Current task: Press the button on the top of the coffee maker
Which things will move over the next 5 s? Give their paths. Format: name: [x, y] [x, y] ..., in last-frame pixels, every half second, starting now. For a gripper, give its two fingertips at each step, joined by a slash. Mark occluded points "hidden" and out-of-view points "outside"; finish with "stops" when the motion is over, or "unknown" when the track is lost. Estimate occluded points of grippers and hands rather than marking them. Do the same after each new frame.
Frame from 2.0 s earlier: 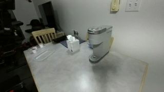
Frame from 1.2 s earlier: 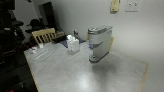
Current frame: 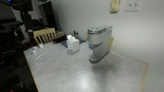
gripper: [31, 36]/[28, 31] [39, 33]/[35, 29] [41, 31]/[37, 28] [42, 31]/[37, 28] [47, 31]/[42, 27] [55, 30]/[49, 27] [63, 25]/[56, 24] [72, 22]/[65, 22] [80, 21]/[73, 21] [81, 20]/[73, 20] [83, 22]/[75, 21]

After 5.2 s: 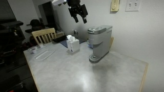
gripper: [85, 23]/[77, 23] [90, 22]/[82, 22] [94, 21]/[86, 21] [96, 22]/[87, 22] [95, 22]/[87, 22] [94, 27]/[86, 25] [97, 26]/[89, 24] [99, 24]/[92, 22] [98, 26]/[96, 25] [100, 27]/[99, 27] [97, 28]/[97, 28]

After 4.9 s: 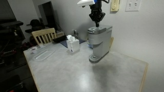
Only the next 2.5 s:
gripper: [98, 27]/[98, 27] [95, 28]/[95, 28] [94, 30]/[94, 30] stops

